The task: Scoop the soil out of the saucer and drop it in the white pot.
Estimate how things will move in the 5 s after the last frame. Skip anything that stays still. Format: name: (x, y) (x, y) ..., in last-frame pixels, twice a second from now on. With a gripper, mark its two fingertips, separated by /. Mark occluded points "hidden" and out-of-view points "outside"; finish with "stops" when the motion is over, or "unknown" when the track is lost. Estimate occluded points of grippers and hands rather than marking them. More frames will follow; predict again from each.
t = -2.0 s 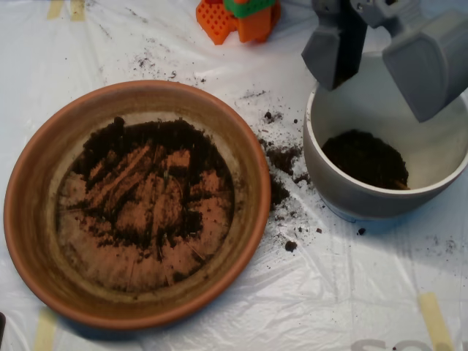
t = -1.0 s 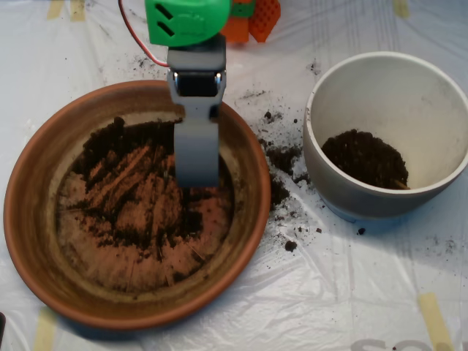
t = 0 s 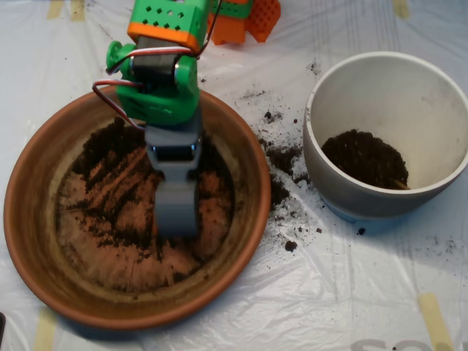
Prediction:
gripper: (181, 181)/(182, 117) (188, 174)/(183, 107) (185, 178)/(182, 112) (186, 189)/(183, 136) (182, 175)/(180, 141) (182, 164)/(182, 164) (214, 131)/(214, 131) (302, 70)/(302, 70) (379, 99)/(363, 96) (373, 110)/(320, 95) (297, 55)/(265, 59)

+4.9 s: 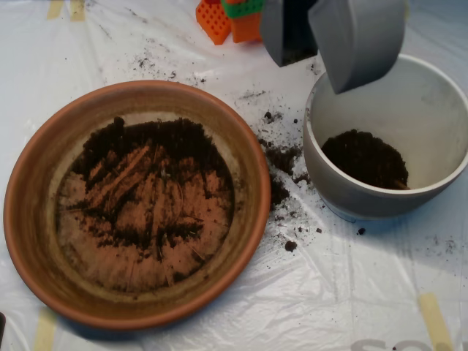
gripper: (322, 66)/(284, 65) (231, 67)/(218, 70) (149, 135)/(168, 105) (137, 174)/(161, 116) (143, 189)/(162, 119) (145, 196)/(156, 141) (158, 171)/(162, 129) (170, 160)/(170, 136) (154, 166)/(159, 131) (149, 166)/(149, 163) (190, 167)/(190, 167)

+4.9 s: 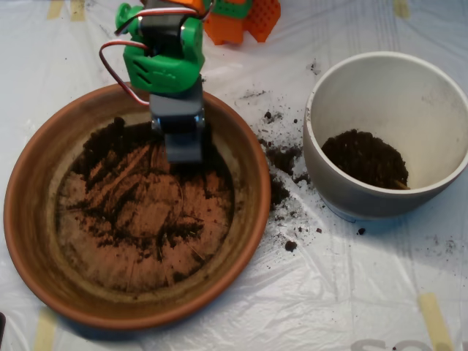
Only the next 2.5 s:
gripper: (182, 167)/(182, 167) (221, 142)/(221, 142) (329, 84)/(329, 84) (389, 105)/(351, 98) (380, 103)/(320, 88) (326, 59)/(278, 58)

